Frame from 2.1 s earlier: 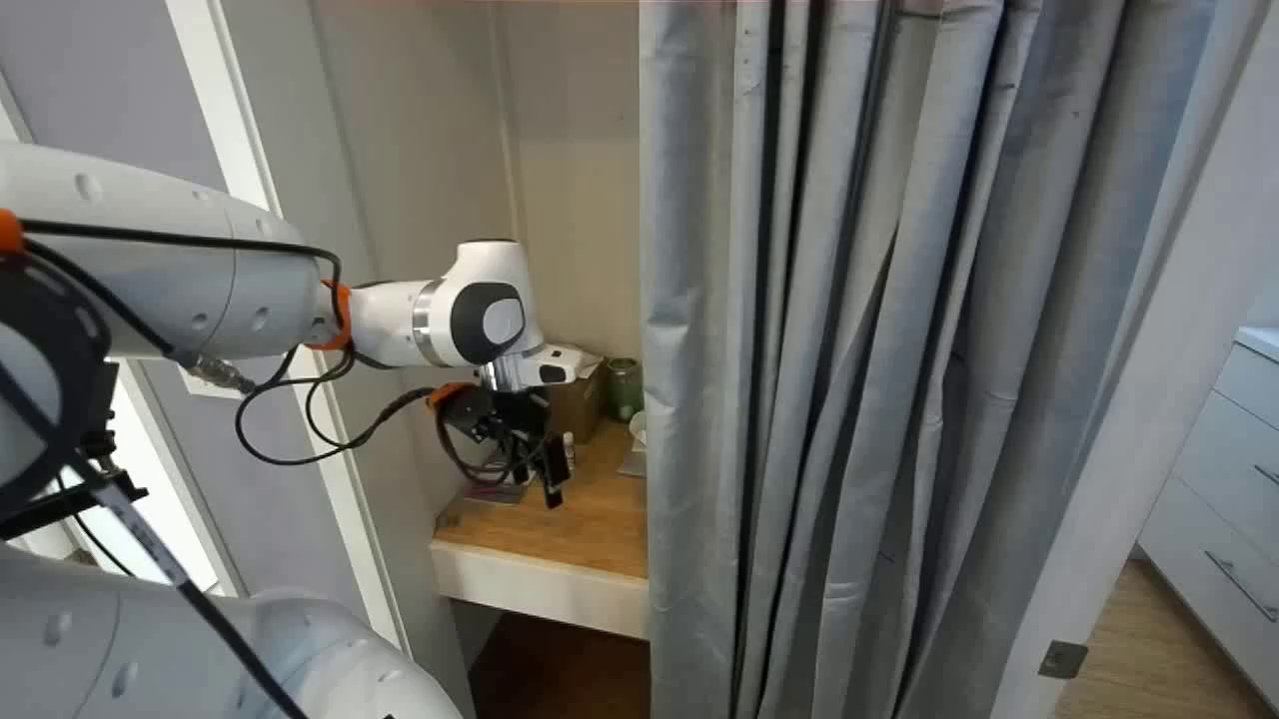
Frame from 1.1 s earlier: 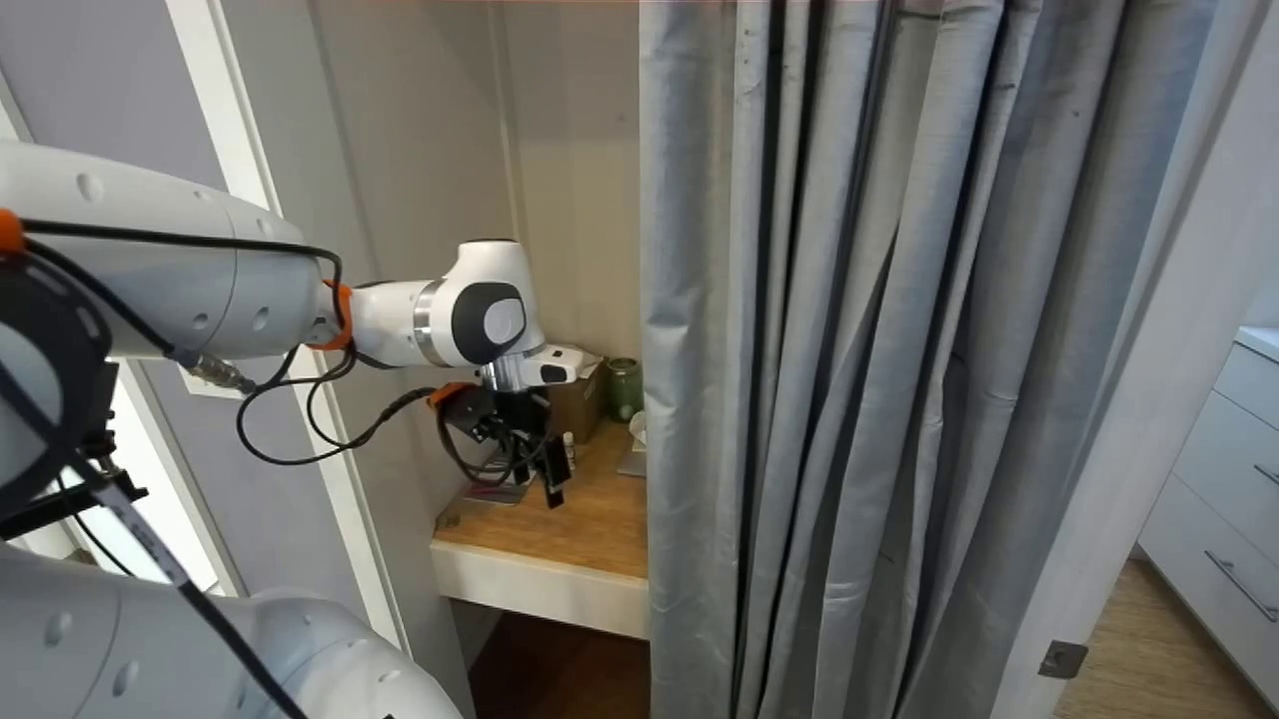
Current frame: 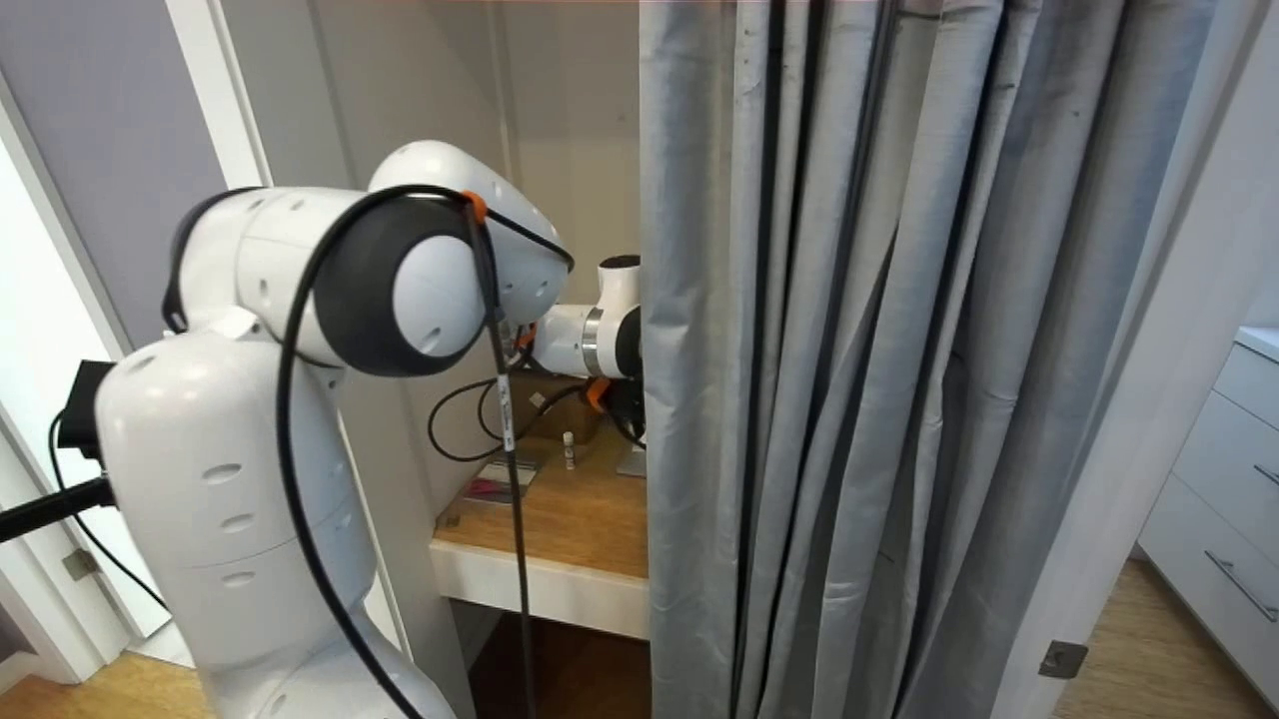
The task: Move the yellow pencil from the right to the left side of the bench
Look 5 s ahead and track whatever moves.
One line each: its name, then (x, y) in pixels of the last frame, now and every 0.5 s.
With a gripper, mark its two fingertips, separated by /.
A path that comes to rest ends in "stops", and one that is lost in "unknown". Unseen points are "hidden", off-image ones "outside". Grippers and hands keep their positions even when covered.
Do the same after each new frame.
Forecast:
gripper: (683, 449)/(642, 435) (703, 450)/(662, 438) (705, 446)/(664, 434) (718, 457)/(678, 445) (734, 457)/(695, 448) (741, 459)/(702, 450) (741, 459)/(702, 451) (748, 465)/(711, 461) (760, 476)/(722, 471) (759, 475)/(734, 472) (747, 471)/(742, 470)

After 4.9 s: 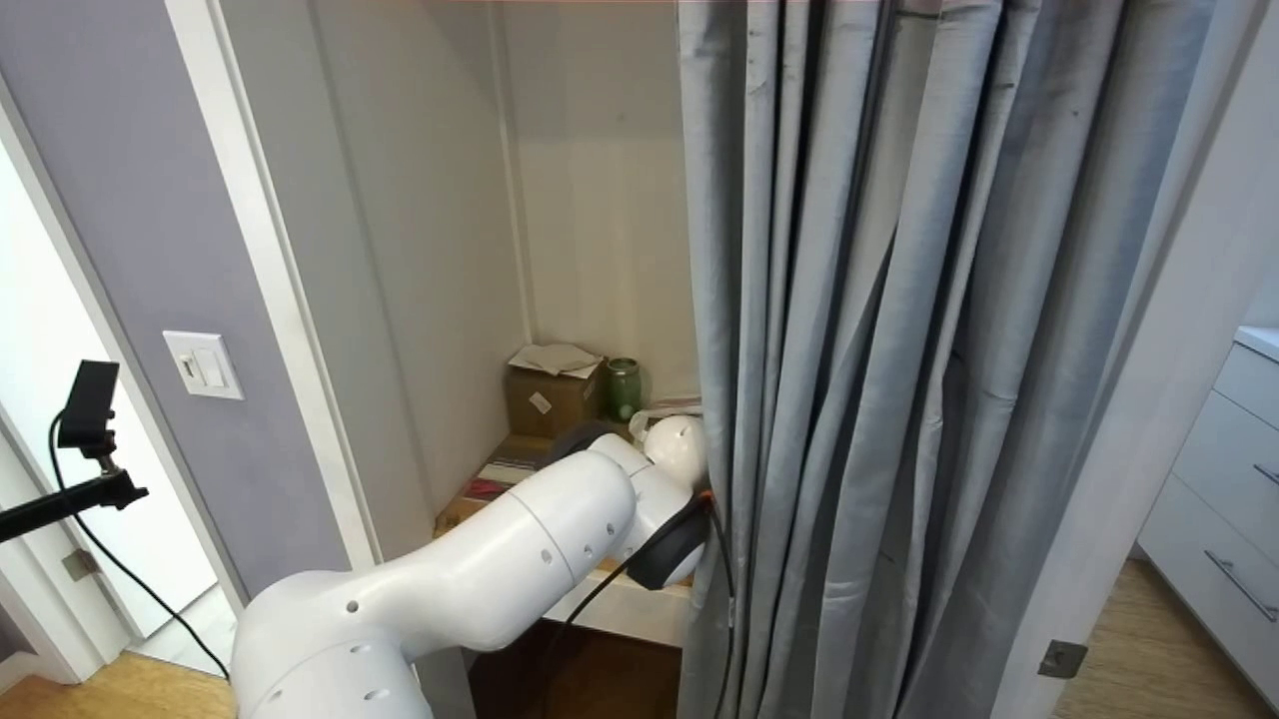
grey curtain: (903, 336) (905, 335) (913, 333) (930, 332) (935, 332) (931, 332) (915, 334) (901, 336) (896, 336) stops
gripper: (749, 471)/(741, 470) (744, 471)/(741, 470) (756, 487)/(753, 486) (749, 502)/(746, 502) (723, 493)/(720, 493) (702, 478)/(699, 477) (652, 457)/(649, 457) (635, 454)/(632, 454) (630, 475)/(628, 475) (613, 498)/(610, 498) (611, 502)/(608, 502)

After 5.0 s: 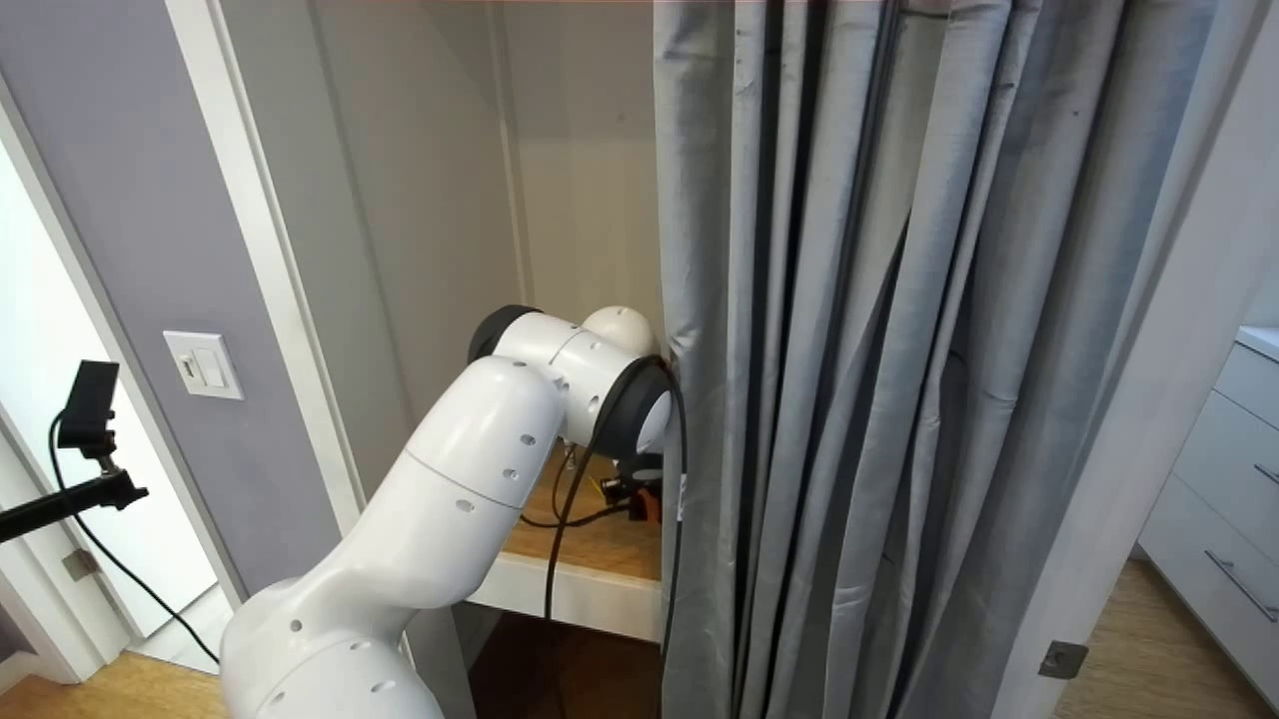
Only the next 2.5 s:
gripper: (611, 502)/(608, 502) (618, 498)/(615, 498) (623, 492)/(610, 493) (649, 473)/(617, 478) (642, 484)/(600, 487) (635, 488)/(590, 485)

